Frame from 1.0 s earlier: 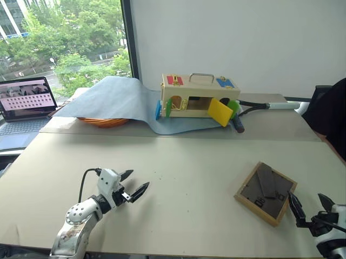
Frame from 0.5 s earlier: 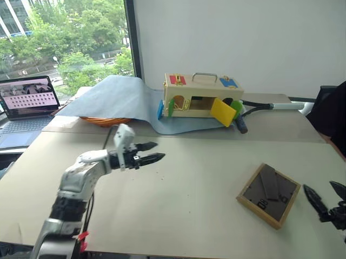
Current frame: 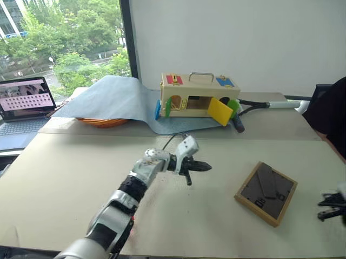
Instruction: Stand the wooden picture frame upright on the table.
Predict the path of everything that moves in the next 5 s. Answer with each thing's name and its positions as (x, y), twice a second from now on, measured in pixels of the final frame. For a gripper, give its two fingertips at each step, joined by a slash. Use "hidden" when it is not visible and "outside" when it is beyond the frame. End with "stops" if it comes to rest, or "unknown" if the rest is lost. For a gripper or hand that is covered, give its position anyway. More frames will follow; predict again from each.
wooden picture frame: (267, 194) (255, 187) (204, 179) (181, 182) (169, 186) (172, 186) (176, 186) (183, 191) (177, 190) (171, 171) (172, 172)
left gripper: (212, 168)/(208, 165) (229, 184)/(225, 181) (184, 181)/(181, 178) (162, 187)/(160, 184) (149, 191)/(148, 188) (150, 189)/(147, 189) (161, 192)/(156, 193) (179, 200)/(172, 201) (178, 202)/(172, 203) (167, 185)/(163, 186) (165, 186)/(162, 187)
right gripper: (318, 205)/(322, 195) (277, 199)/(278, 195) (225, 181)/(225, 179) (201, 184)/(201, 181) (189, 188)/(190, 186) (198, 188)/(199, 185) (203, 187)/(204, 185) (201, 192)/(202, 190) (202, 187)/(203, 185) (214, 165)/(217, 161) (177, 167)/(184, 153)

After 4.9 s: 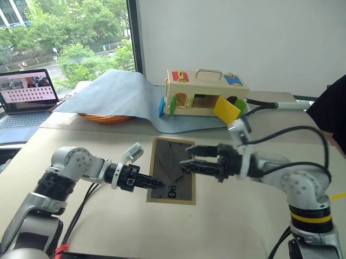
wooden picture frame: (172, 170) (172, 176) (176, 173) (174, 167) (179, 165) (176, 165) (181, 147) (190, 127) (189, 138) (188, 147) (189, 147)
left gripper: (165, 185)/(162, 186) (165, 189)/(161, 190) (169, 186)/(164, 187) (167, 180)/(163, 181) (171, 177)/(167, 179) (168, 175)/(164, 176) (151, 166)/(148, 168) (135, 157)/(132, 154) (146, 162)/(137, 150) stops
right gripper: (180, 163)/(185, 150) (169, 180)/(176, 163) (182, 187)/(186, 160) (215, 158)/(225, 133) (195, 143)/(200, 150) (188, 141)/(193, 154) (191, 142)/(197, 143) (194, 142)/(199, 137) (188, 157)/(193, 154) (183, 165)/(190, 162) (194, 167)/(206, 160)

